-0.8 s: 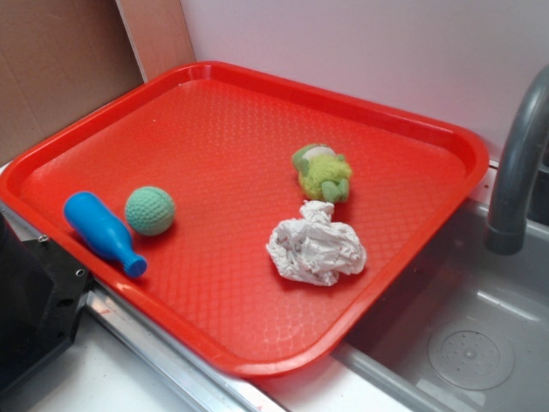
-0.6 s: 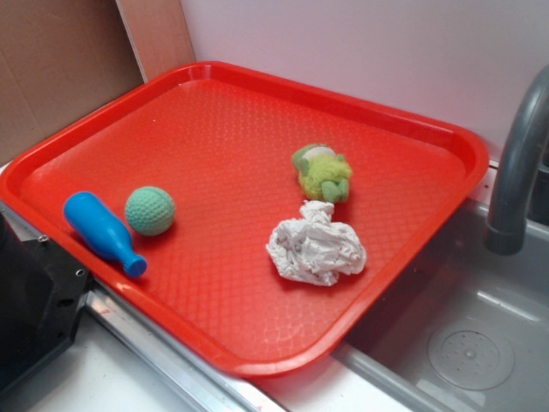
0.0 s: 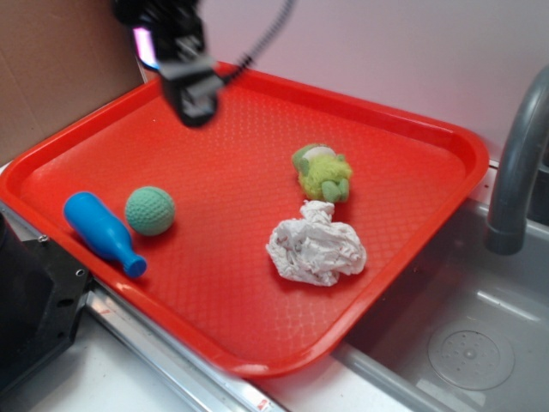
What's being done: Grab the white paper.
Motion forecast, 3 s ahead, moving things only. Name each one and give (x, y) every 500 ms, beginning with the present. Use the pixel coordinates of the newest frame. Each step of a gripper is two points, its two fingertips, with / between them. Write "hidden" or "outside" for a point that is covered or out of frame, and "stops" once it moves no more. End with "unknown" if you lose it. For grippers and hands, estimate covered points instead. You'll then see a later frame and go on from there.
crumpled white paper: (316, 246) (317, 246) (323, 244) (321, 241) (287, 218) (167, 113) (77, 31)
robot's right gripper: (167, 67)/(197, 106) (298, 177)/(298, 242) (320, 214)/(314, 275) (321, 228)/(320, 273) (296, 228)/(296, 248) (173, 115)/(179, 124) outside

